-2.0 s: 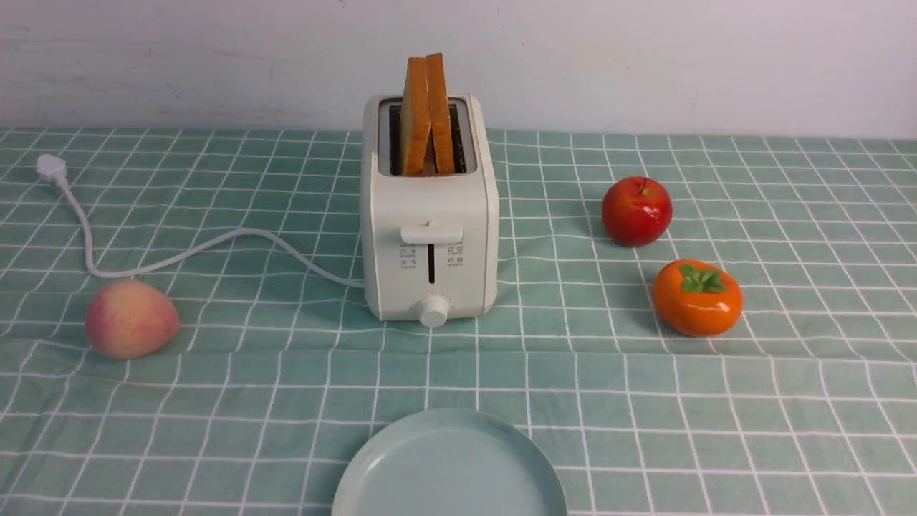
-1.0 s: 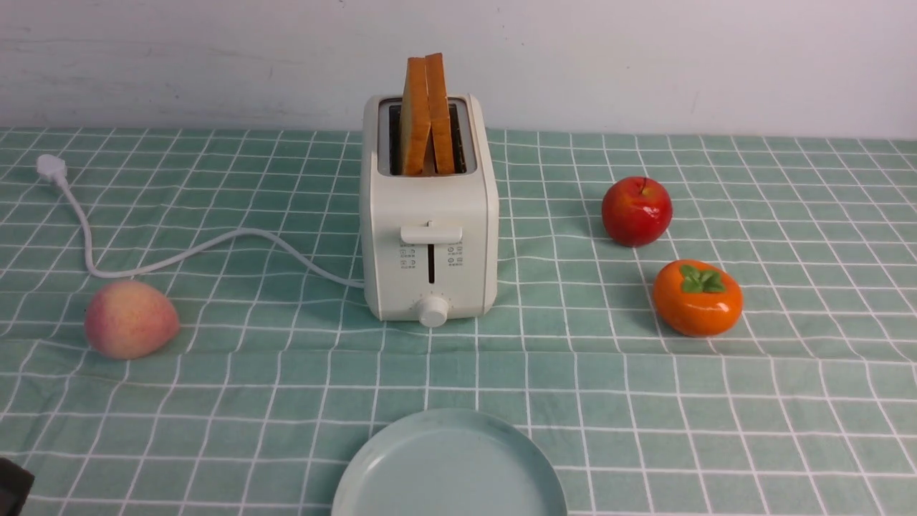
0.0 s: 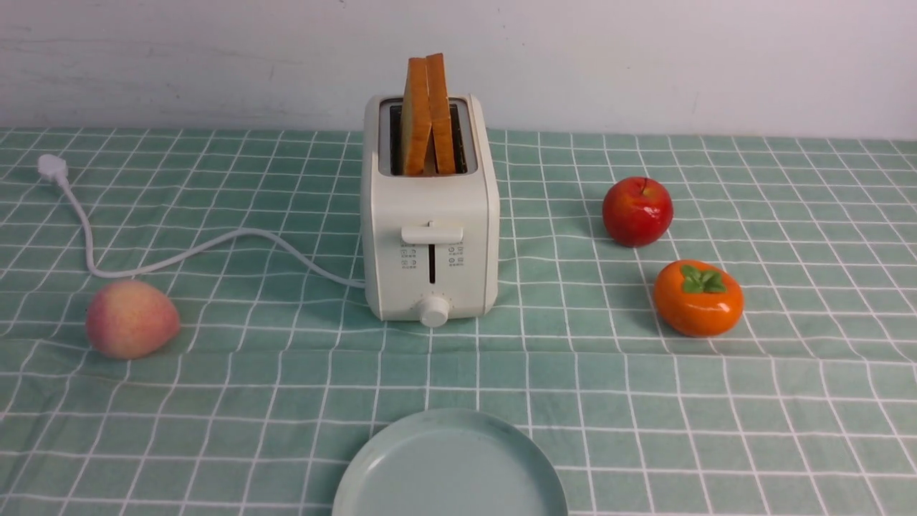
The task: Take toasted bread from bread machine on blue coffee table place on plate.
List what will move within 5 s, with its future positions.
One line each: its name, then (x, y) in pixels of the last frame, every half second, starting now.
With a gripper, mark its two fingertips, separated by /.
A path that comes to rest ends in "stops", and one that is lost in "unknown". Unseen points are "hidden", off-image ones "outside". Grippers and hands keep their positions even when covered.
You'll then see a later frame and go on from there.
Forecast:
toasted bread slice: (415, 120) (415, 120) (415, 120) (409, 119) (398, 117) (366, 83) (377, 253) (396, 409) (395, 455) (394, 483) (394, 484)
robot's left gripper: outside (260, 262)/(260, 262) (385, 142)/(391, 142) (384, 139)/(436, 140) (391, 133)/(396, 134) (363, 46)/(366, 47) (302, 148)/(306, 148) (412, 458)/(415, 458) (362, 493)/(383, 493) (270, 469)/(313, 472) (180, 417)/(180, 417)
robot's right gripper: outside outside outside outside outside outside outside outside outside outside (773, 199)/(784, 199)

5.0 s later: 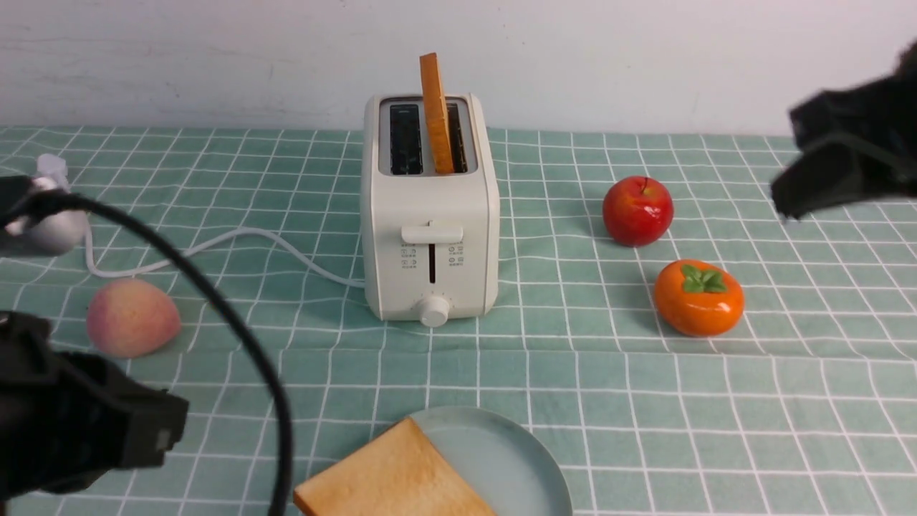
toasted bread slice: (438, 119) (438, 119) (438, 119) (579, 42) (575, 146) (474, 370) (434, 483) (470, 492) stops
robot's left gripper: (180, 417)/(180, 417) (98, 507)/(98, 507) outside outside outside outside outside outside outside (98, 447)/(98, 447) (23, 463)/(23, 463)
robot's right gripper: (773, 199)/(784, 199) (489, 41)/(537, 36) (408, 126)/(459, 113) outside (650, 24)/(666, 21) (476, 389)/(485, 387) (450, 445)/(464, 445) (515, 376)/(547, 361) outside outside outside

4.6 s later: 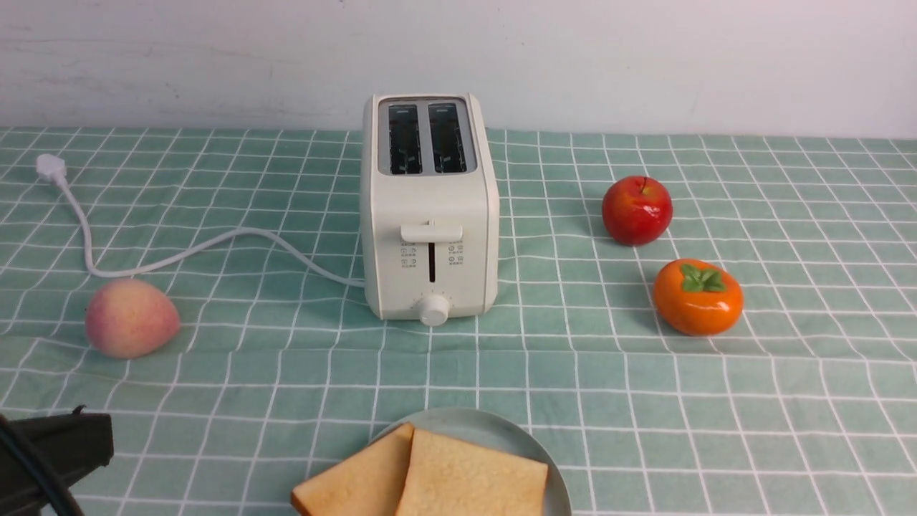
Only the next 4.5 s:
robot's left gripper: (98, 435)/(98, 435) (7, 475)/(7, 475) outside outside outside stops

